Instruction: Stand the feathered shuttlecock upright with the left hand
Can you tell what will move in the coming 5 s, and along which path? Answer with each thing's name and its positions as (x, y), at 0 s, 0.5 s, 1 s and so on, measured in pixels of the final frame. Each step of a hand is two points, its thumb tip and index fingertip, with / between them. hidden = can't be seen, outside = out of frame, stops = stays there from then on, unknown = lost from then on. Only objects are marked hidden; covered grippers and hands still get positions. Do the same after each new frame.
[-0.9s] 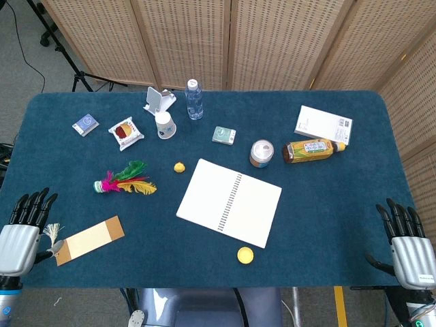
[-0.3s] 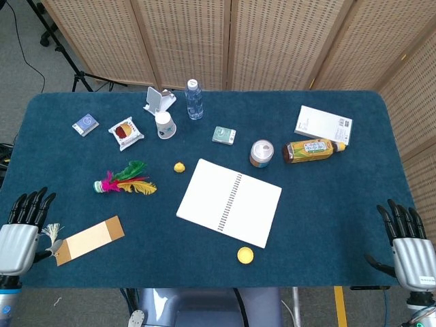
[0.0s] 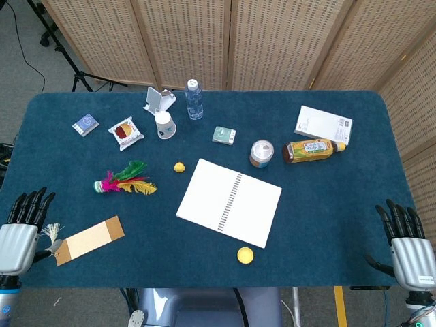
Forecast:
colorful feathered shuttlecock: (126, 181) (126, 181) (126, 181) (126, 181) (126, 181) (126, 181) (126, 181) (126, 181) (125, 180) (136, 170) (134, 175)
left robot hand: (61, 240)/(54, 193) (65, 230)/(61, 187) (95, 196)/(97, 175) (124, 182)/(126, 169) (134, 184)/(135, 171) (137, 183)/(138, 172) (140, 184)/(141, 175) (138, 182)/(140, 176) (137, 178)/(138, 175) (134, 166)/(135, 163) (126, 166)/(127, 163)
right robot hand: (364, 255)/(377, 206) (361, 259)/(369, 208) (360, 259)/(369, 208) (368, 258)/(379, 205) (370, 255)/(382, 203) (369, 254)/(383, 202) stops

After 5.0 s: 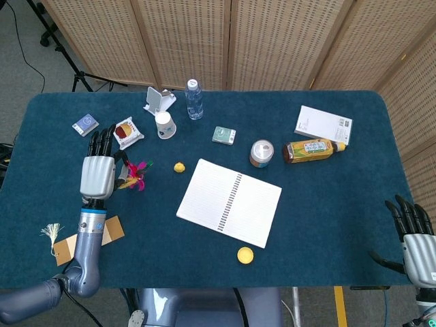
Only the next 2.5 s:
colorful feathered shuttlecock: (134, 175) (127, 178) (120, 179) (115, 178) stops
left robot hand: (126, 166)/(127, 163) (112, 170)/(112, 167) (106, 172)/(105, 163) (101, 177)/(96, 152) (84, 205)/(72, 163) (60, 242)/(50, 198)

